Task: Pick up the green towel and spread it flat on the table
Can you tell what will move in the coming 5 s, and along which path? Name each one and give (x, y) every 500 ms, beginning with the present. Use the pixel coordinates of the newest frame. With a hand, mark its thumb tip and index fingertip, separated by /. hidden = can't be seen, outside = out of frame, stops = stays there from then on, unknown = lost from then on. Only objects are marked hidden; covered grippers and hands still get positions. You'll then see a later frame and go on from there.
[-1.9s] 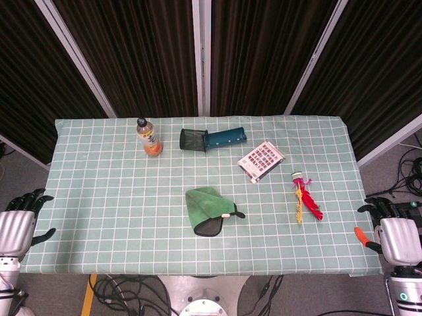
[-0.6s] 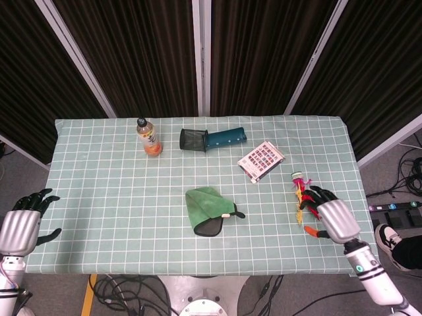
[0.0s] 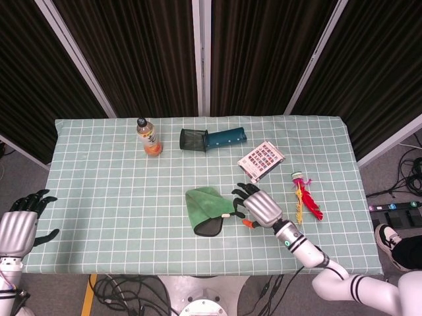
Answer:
green towel: (208, 210) (207, 210) (206, 209) (203, 207) (192, 200) (188, 179) (179, 181) (176, 181) (172, 179) (169, 180) (168, 181)
left robot hand: (59, 230)/(57, 199) (58, 230)/(57, 199) (63, 227)/(62, 196) (84, 216)/(82, 185) (118, 205)/(117, 177) (130, 205)/(128, 179) (139, 202)/(135, 184) (153, 202)/(148, 184) (167, 202)/(157, 185) (165, 202)/(156, 189) (153, 200)/(153, 190)
right robot hand: (243, 221)/(235, 209) (231, 213)/(224, 203) (223, 206)/(217, 200) (208, 194)/(203, 189) (189, 176)/(184, 169) (185, 161)/(178, 150) (165, 170)/(159, 160) (155, 166)/(148, 156) (150, 159)/(144, 147) (152, 160)/(146, 147) (163, 164)/(157, 152)

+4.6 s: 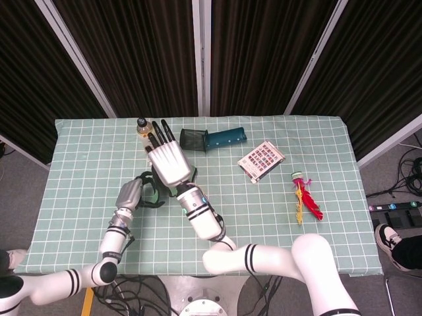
green towel: (169, 180) (167, 182) (172, 176) (174, 164) (176, 167) (182, 196) (190, 207) (193, 211) stops
left robot hand: (164, 202)/(156, 190) (150, 199)/(152, 190) (142, 186)/(144, 177) (136, 170)/(136, 162) (136, 177)/(134, 170) (142, 216)/(139, 207) (147, 239)/(153, 217) (144, 245)/(154, 213) (142, 233)/(150, 209) (147, 221)/(151, 210) (158, 225)/(161, 218)
right robot hand: (152, 160)/(146, 147) (166, 165)/(160, 153) (187, 158)/(183, 148) (203, 151)/(199, 142) (213, 165)/(209, 157) (225, 203)/(221, 196) (235, 232)/(225, 214) (241, 253)/(228, 221) (244, 240)/(235, 204) (250, 215)/(244, 180) (258, 213)/(254, 178)

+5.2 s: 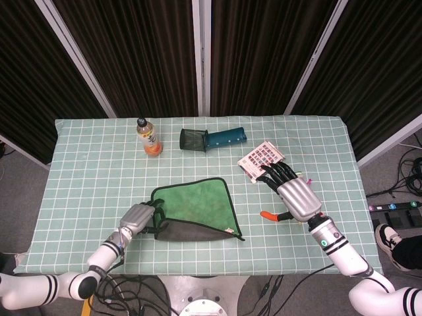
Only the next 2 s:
green towel: (193, 211) (193, 211) (194, 214) (196, 221) (196, 221)
left robot hand: (161, 230)/(164, 220) (159, 237)/(166, 222) (167, 252)/(169, 242) (167, 269)/(175, 257) (108, 222)/(110, 204)
right robot hand: (260, 213)/(256, 178) (262, 213)/(260, 179) (262, 214)/(258, 180) (264, 213)/(261, 179) (297, 213)/(295, 175)

